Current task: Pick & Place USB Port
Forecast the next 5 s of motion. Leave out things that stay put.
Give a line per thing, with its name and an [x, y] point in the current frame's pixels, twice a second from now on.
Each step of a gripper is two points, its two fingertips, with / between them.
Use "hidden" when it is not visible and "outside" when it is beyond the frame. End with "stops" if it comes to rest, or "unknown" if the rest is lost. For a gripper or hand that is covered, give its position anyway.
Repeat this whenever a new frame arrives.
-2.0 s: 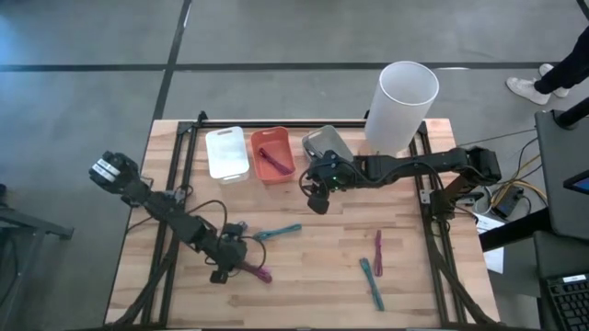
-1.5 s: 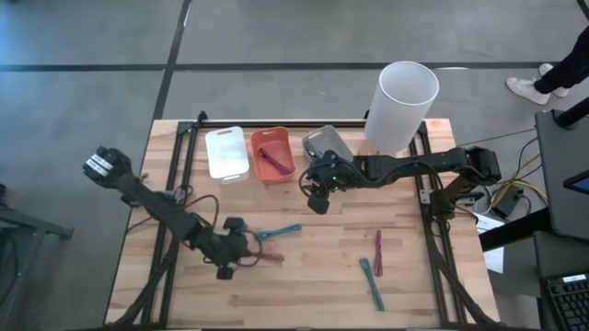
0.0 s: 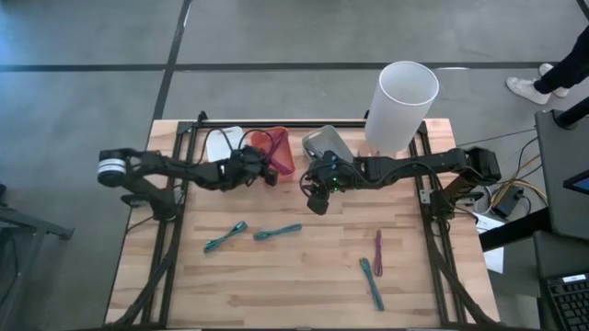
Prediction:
purple USB cable: [378, 253] [378, 253] [378, 253] [378, 253] [378, 253] [378, 253] [378, 253] hidden hidden hidden [311, 172]
robot's left gripper: [269, 160]/[270, 160] [269, 161]/[272, 163] [276, 157]/[280, 160] [292, 166]/[295, 171] [292, 172]/[294, 177] [290, 174]/[292, 178] [290, 174]/[292, 178] [290, 174]/[292, 178] [290, 174]/[292, 178] [290, 173]/[292, 178] [285, 179]/[286, 184]
robot's right gripper: [303, 187]/[305, 181] [303, 187]/[306, 181] [304, 187]/[306, 181] [323, 207]/[326, 200] [356, 223]/[363, 217] [380, 248]/[389, 243] [378, 248]/[386, 244] [376, 247]/[379, 246] [364, 246]/[365, 245] [324, 216]/[325, 214] [310, 174]/[311, 173]

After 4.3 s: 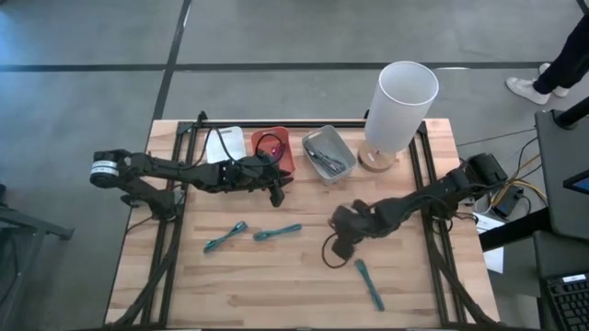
purple USB cable: hidden [311, 172] [301, 164] [286, 155] [280, 157] [275, 158] [271, 159] stops
robot's left gripper: [290, 174]/[292, 178] [289, 174]/[291, 179] [272, 179]/[274, 184] [268, 177]/[270, 183] [268, 178]/[270, 183] [267, 178]/[269, 183] [267, 178]/[269, 183] [266, 179]/[268, 184] [250, 195]/[252, 200] [227, 226]/[228, 231] [226, 235]/[227, 239]
robot's right gripper: [337, 233]/[338, 232] [316, 187]/[317, 186] [302, 162]/[303, 161] [284, 151]/[285, 150] [275, 159]/[275, 158] [272, 157]/[274, 155] [273, 160]/[277, 155] [274, 160]/[278, 155] [285, 169]/[289, 162] [292, 184]/[295, 178] [291, 183]/[294, 176]

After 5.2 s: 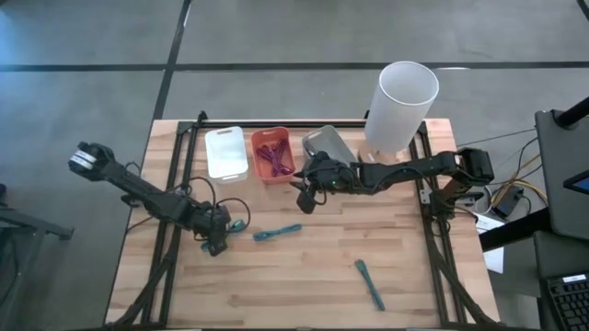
teal USB cable: [224, 235] [224, 235] [238, 207] [237, 172] [227, 150] hidden hidden hidden hidden hidden [227, 159]
robot's left gripper: [222, 234]/[224, 238] [223, 234]/[223, 235] [243, 208]/[243, 209] [242, 174]/[243, 175] [224, 150]/[226, 150] [224, 149]/[226, 149] [226, 154]/[229, 155] [225, 156]/[231, 158] [233, 147]/[239, 150] [243, 152]/[248, 156] [254, 176]/[257, 182]
robot's right gripper: [291, 182]/[293, 176] [291, 183]/[294, 177] [291, 183]/[294, 177] [291, 183]/[294, 178] [291, 183]/[294, 178] [292, 183]/[294, 178] [292, 183]/[294, 178] [292, 183]/[294, 178] [293, 187]/[295, 181] [295, 214]/[295, 205] [297, 227]/[297, 218]

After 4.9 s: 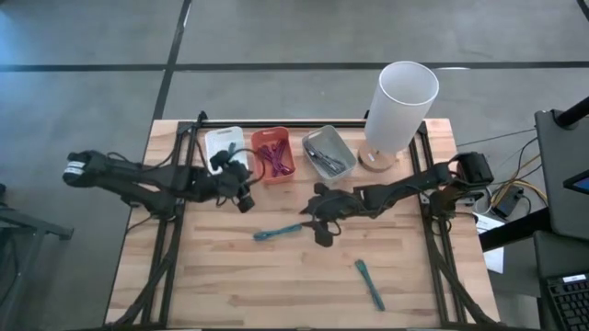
teal USB cable: [277, 232] [277, 232] [277, 232] [273, 229] [268, 226] [265, 223] [265, 223] [265, 223] [262, 213] [246, 178] [234, 156]
robot's left gripper: [253, 172]/[256, 178] [258, 191]/[260, 198] [256, 207]/[257, 215] [258, 215]/[259, 222] [259, 223]/[260, 229] [260, 220]/[262, 232] [260, 221]/[261, 228] [261, 223]/[261, 225] [258, 220]/[259, 222] [246, 186]/[246, 187] [229, 154]/[230, 154]
robot's right gripper: [300, 224]/[300, 215] [290, 234]/[290, 225] [285, 235]/[284, 227] [279, 230]/[279, 230] [271, 228]/[271, 227] [265, 224]/[265, 224] [265, 225]/[265, 224] [266, 225]/[266, 223] [277, 216]/[278, 208] [286, 220]/[287, 210] [286, 220]/[286, 210]

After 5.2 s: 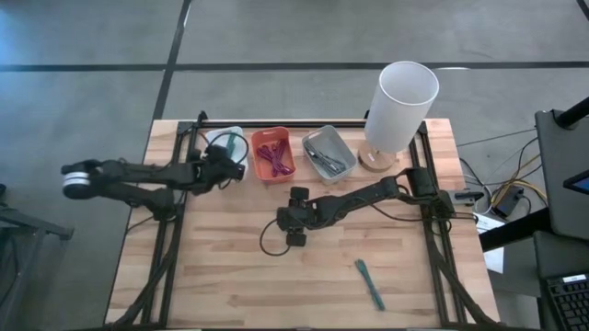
teal USB cable: [370, 284] [370, 284] [370, 284] [370, 284] [370, 284] [370, 284] [368, 279] [365, 274] [341, 244] [327, 212] [300, 198]
robot's left gripper: [226, 153]/[227, 153] [222, 153]/[227, 154] [224, 150]/[231, 152] [228, 144]/[235, 146] [228, 144]/[235, 146] [228, 144]/[235, 146] [228, 144]/[235, 146] [228, 144]/[235, 146] [245, 151]/[250, 155] [271, 169]/[274, 175] [279, 183]/[280, 190]
robot's right gripper: [286, 220]/[286, 210] [285, 221]/[286, 211] [287, 227]/[288, 216] [317, 233]/[320, 223] [365, 272]/[370, 263] [365, 279]/[370, 271] [366, 274]/[369, 269] [355, 268]/[355, 268] [334, 240]/[334, 240] [319, 211]/[319, 211] [300, 193]/[300, 193]

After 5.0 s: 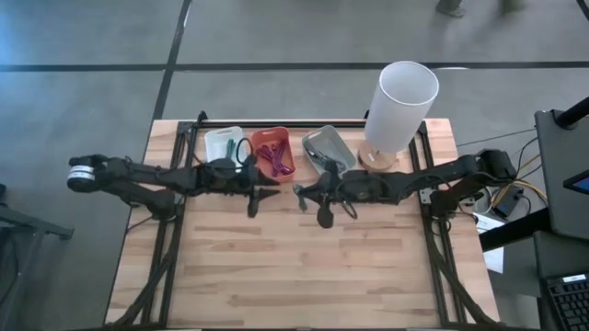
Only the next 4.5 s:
teal USB cable: [300, 198] [296, 194] [294, 193] [294, 193] [294, 193] [293, 192] [292, 192] [282, 180] [252, 153] [232, 140]
robot's left gripper: [279, 183]/[280, 190] [284, 186]/[284, 194] [293, 190]/[293, 198] [296, 189]/[296, 196] [300, 193]/[300, 194] [299, 194]/[299, 195] [299, 193]/[299, 195] [293, 184]/[294, 186] [258, 154]/[259, 155] [235, 140]/[236, 141]

